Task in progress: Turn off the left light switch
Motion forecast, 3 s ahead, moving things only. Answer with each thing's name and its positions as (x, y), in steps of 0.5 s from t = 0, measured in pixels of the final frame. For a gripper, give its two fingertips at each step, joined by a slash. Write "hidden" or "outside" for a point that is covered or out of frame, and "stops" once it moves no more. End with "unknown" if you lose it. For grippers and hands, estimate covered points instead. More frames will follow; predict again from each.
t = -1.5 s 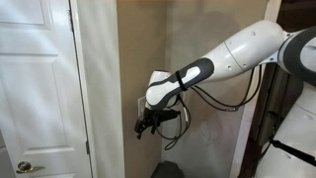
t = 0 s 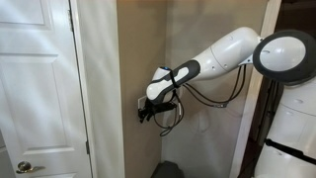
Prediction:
black robot gripper: (140, 122)/(142, 123) (139, 110)/(141, 111) (139, 106)/(141, 107) (139, 104)/(141, 105) (139, 103)/(140, 104) (139, 104)/(140, 105) (140, 106)/(141, 107)

